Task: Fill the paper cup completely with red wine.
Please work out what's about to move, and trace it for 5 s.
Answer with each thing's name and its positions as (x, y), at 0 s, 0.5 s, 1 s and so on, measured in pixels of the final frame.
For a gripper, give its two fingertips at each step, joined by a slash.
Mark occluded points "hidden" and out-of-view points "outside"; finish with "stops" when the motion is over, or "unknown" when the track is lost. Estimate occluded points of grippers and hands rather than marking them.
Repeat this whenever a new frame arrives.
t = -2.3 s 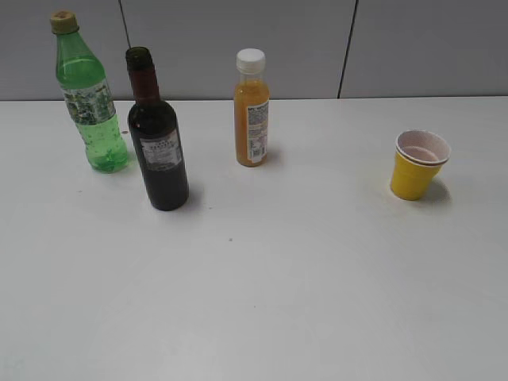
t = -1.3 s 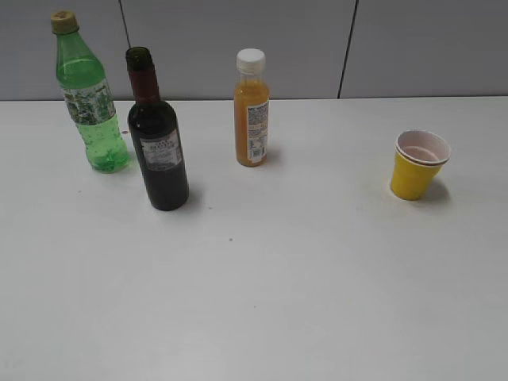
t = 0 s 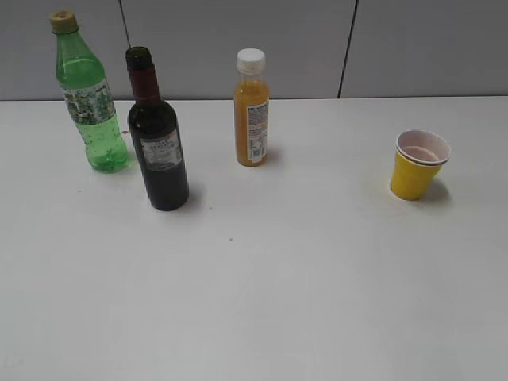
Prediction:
yellow paper cup: (420, 164) (420, 164) (420, 164) (420, 164) (420, 164) (419, 164) (417, 163) (416, 162) (414, 160) (385, 168) (328, 187)
robot's right gripper: outside (502, 82)/outside (439, 139)/(488, 137) (419, 173)/(465, 169) (398, 189)/(440, 185) (389, 188)/(428, 186) (382, 179)/(420, 178) (376, 167)/(412, 166) (378, 166)/(405, 165) (359, 170)/(385, 165) (291, 215)/(306, 197)

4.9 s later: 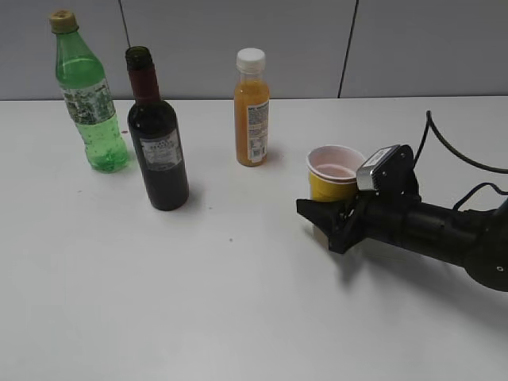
yellow paper cup: (336, 183) (304, 197) (272, 211) (255, 218) stops
robot's right gripper: (300, 203)/(316, 188) (263, 231)/(271, 207) (230, 246)/(236, 220) (228, 257)/(237, 218) (279, 252)/(290, 216) (330, 170)/(359, 151) (415, 127)/(458, 122) (415, 136)/(453, 132) (456, 113)/(499, 107) (500, 179)/outside outside

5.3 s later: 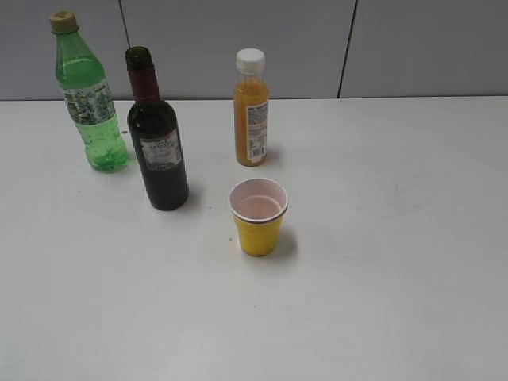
robot's left gripper: outside outside outside outside outside outside outside outside outside outside (19, 94)/(65, 120)

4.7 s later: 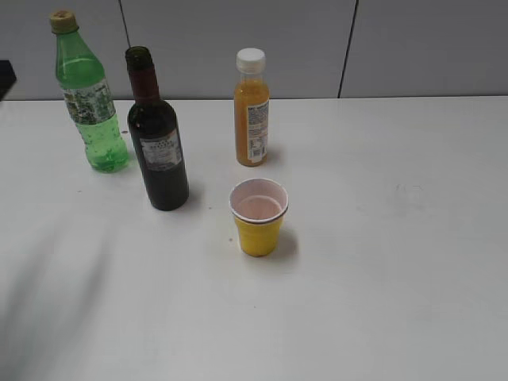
red wine bottle: (157, 131) (157, 131) (157, 131) (157, 131) (157, 131) (157, 131) (157, 131) (156, 131) (146, 132) (136, 127) (139, 139)
robot's left gripper: outside (41, 111)/(86, 138) (79, 153)/(119, 175) (121, 143)/(159, 167) (134, 139)/(171, 161) (151, 137)/(186, 157) (157, 141)/(187, 157) (157, 140)/(186, 155) (148, 145)/(178, 159) (136, 136)/(169, 154) (133, 139)/(172, 159)

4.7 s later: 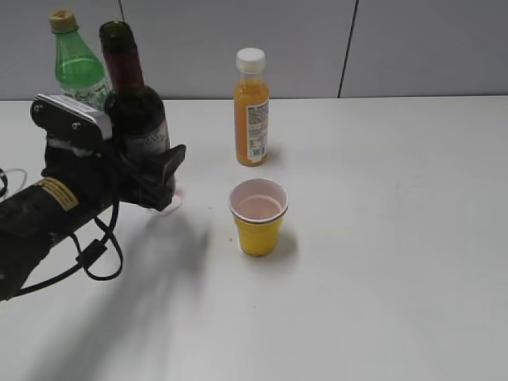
red wine bottle: (138, 118) (140, 156) (133, 158) (132, 159) (136, 157) (134, 146) (134, 140) (141, 146) (148, 153) (148, 151) (149, 148)
robot's left gripper: (135, 128)/(173, 147) (125, 166)/(163, 186) (96, 159)/(135, 182) (108, 164)/(144, 192) (104, 152)/(136, 185) (100, 130)/(125, 168) (98, 118)/(118, 158) (105, 119)/(120, 161) (119, 130)/(128, 171) (119, 128)/(124, 168) (124, 112)/(126, 152)

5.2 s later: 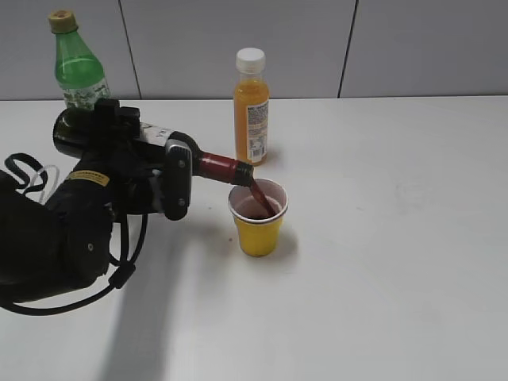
red wine bottle: (149, 147) (148, 144) (146, 141) (146, 140) (145, 139) (146, 143) (150, 139) (160, 136) (160, 118) (150, 91) (162, 96)
robot's left gripper: (126, 116)/(125, 156) (125, 109)/(122, 148) (123, 107)/(121, 146) (123, 107)/(120, 146) (123, 106)/(120, 145) (124, 108)/(120, 146) (120, 107)/(125, 147) (129, 116)/(145, 154) (134, 113)/(171, 140) (138, 102)/(176, 119) (160, 104)/(193, 119)

